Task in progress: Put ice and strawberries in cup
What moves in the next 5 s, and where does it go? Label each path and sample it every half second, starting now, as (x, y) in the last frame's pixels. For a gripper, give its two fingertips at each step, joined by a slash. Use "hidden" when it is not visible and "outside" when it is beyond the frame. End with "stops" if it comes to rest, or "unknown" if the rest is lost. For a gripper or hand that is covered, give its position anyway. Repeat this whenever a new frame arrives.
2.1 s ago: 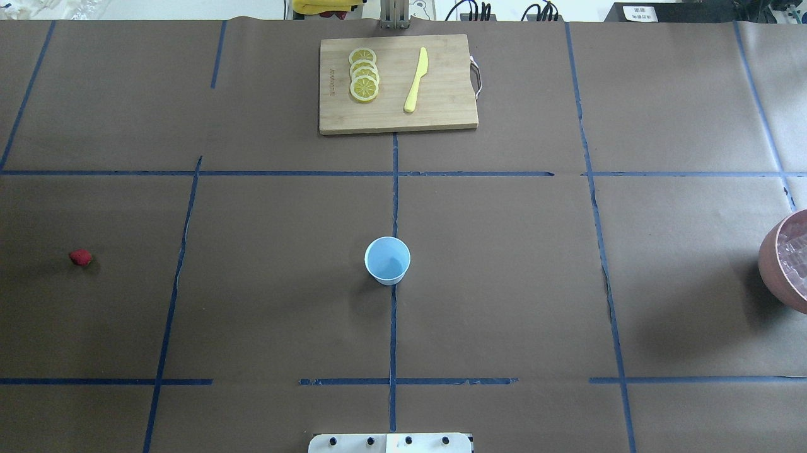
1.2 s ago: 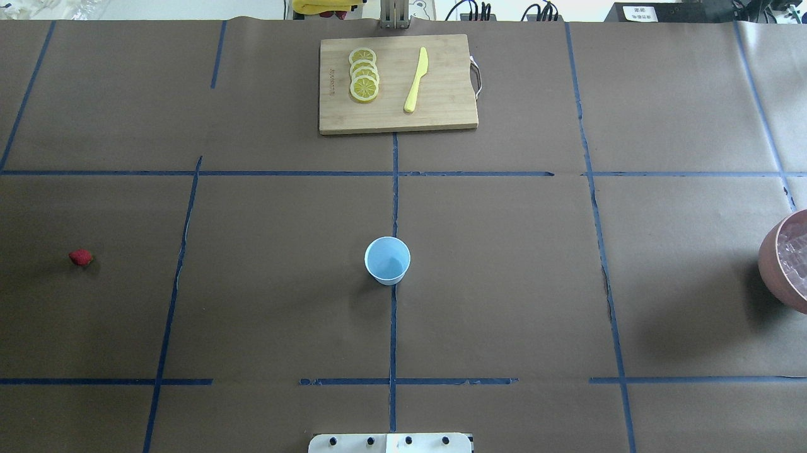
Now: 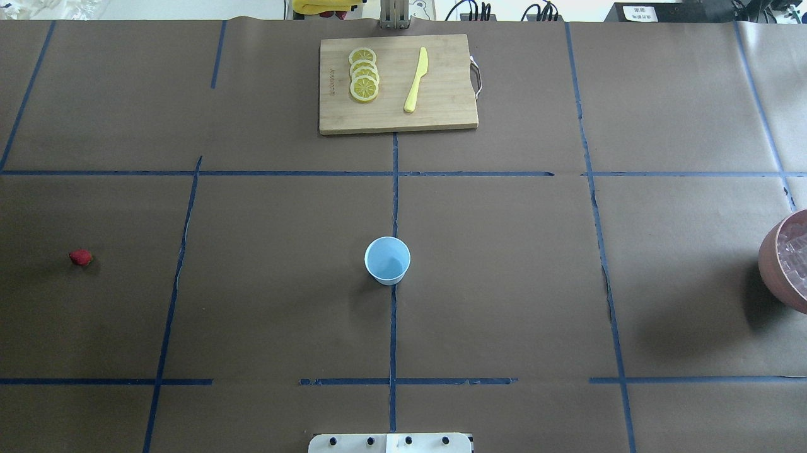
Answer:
clear ice cube: hidden hidden hidden hidden hidden hidden (757, 220) (662, 203) (539, 216) (454, 239) hidden
robot's right gripper: outside outside outside outside outside outside (795, 210)/(805, 206) (688, 192)/(699, 190) (537, 213)/(548, 212) (424, 240)/(437, 241) (377, 249)/(390, 250)

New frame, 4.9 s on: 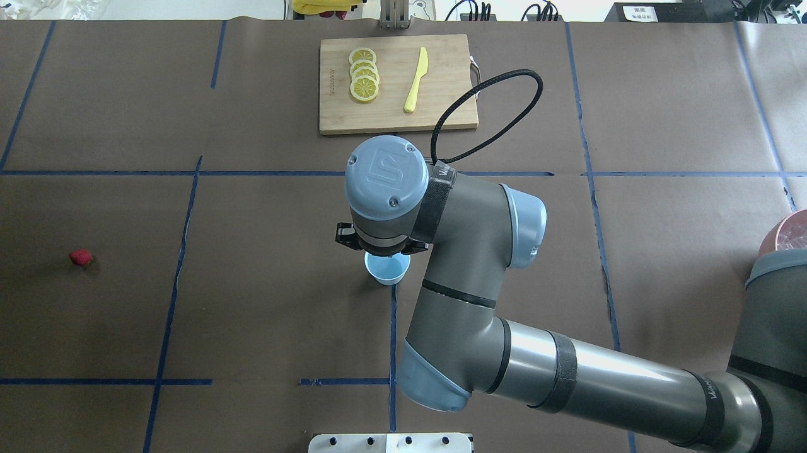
robot's right gripper: (378, 249)/(390, 250) (379, 251)/(399, 253) (363, 248)/(414, 253) (414, 230)/(466, 232) (574, 194)/(622, 182) (748, 209)/(787, 184) outside outside outside outside outside

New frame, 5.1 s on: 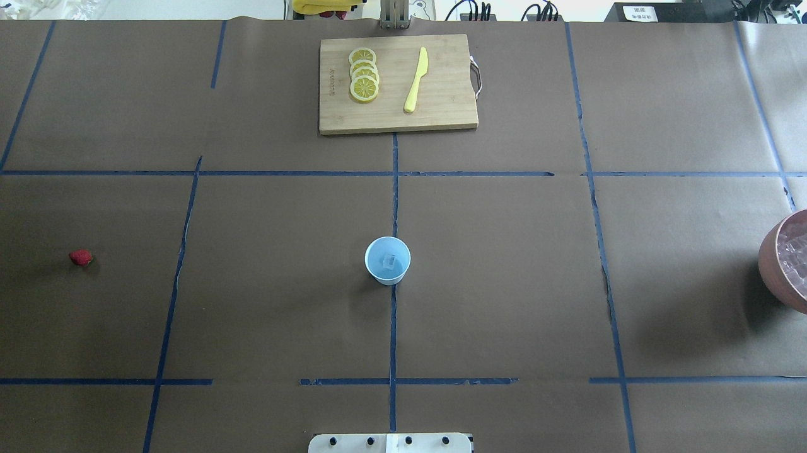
clear ice cube: hidden hidden hidden hidden hidden hidden hidden (737, 199) (617, 202) (479, 236) hidden
robot's right gripper: outside outside outside outside outside outside outside (740, 195)/(754, 193) (612, 199)/(627, 198) (466, 232)/(483, 232) (387, 254)/(403, 255)

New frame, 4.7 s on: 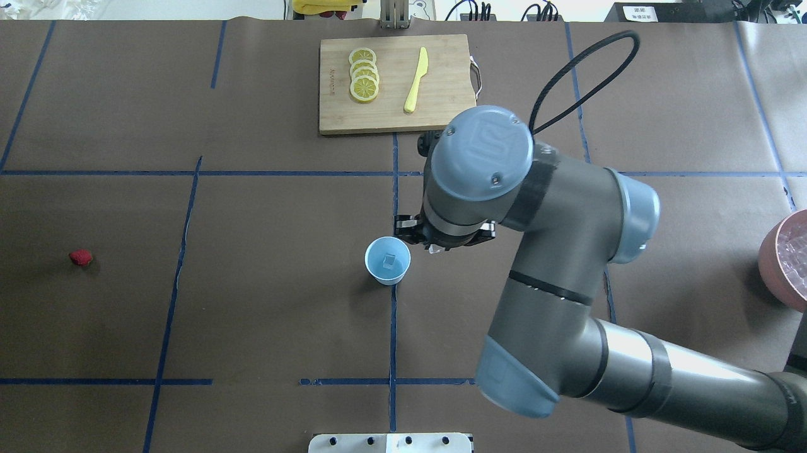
clear ice cube: (435, 248) hidden hidden hidden hidden (393, 262) stops
robot's right gripper: (431, 242)/(448, 243) (376, 254)/(392, 255) (377, 258)/(392, 259) (371, 257)/(402, 259) (369, 248)/(420, 249) (482, 221)/(536, 211) (632, 205)/(683, 187) (757, 232)/(801, 210) outside outside outside

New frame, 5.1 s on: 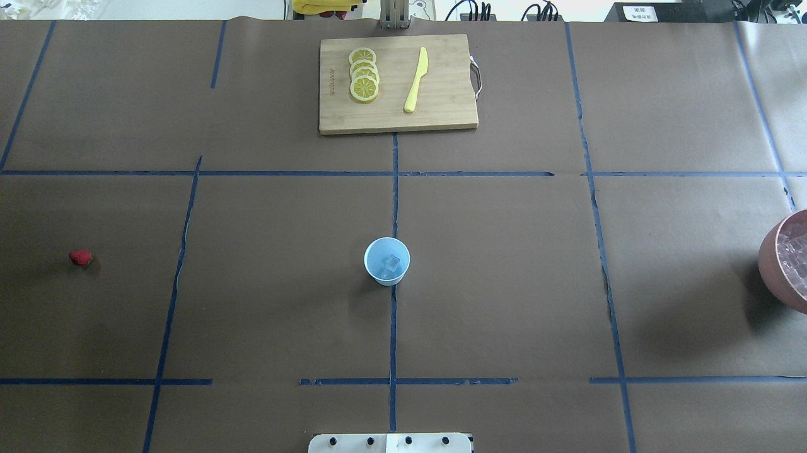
clear ice cube: hidden hidden hidden hidden (762, 159) (689, 142) (544, 168) (435, 204) hidden hidden hidden
robot's right gripper: outside outside outside outside (788, 193)/(799, 188) (689, 150)/(701, 146) (528, 168)/(541, 167) (421, 209)/(434, 209) (385, 241)/(398, 241) (382, 252)/(395, 251) (372, 264)/(401, 263)

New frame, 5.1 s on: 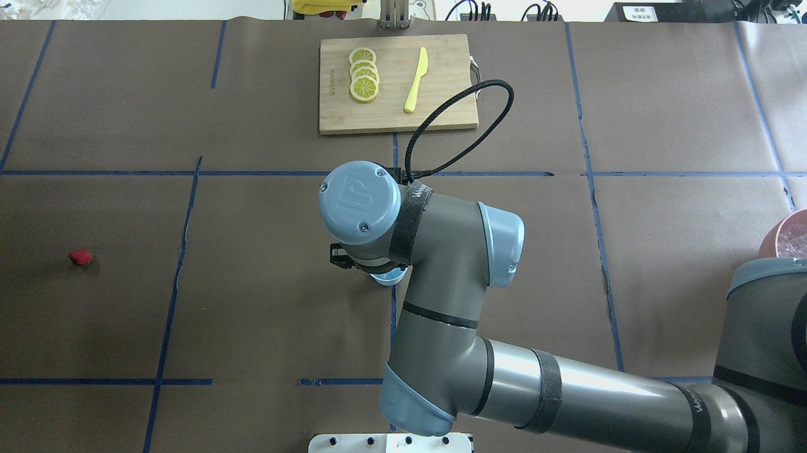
robot's left gripper: outside outside outside outside outside outside outside outside/(4, 197) (10, 231)/(54, 241) (47, 257)/(91, 263) (63, 266)/(105, 271)
robot's right gripper: (370, 264)/(402, 263) (363, 264)/(402, 263) (363, 261)/(403, 260) (389, 211)/(442, 210) (536, 158)/(588, 148) (739, 155)/(783, 132) outside outside stops

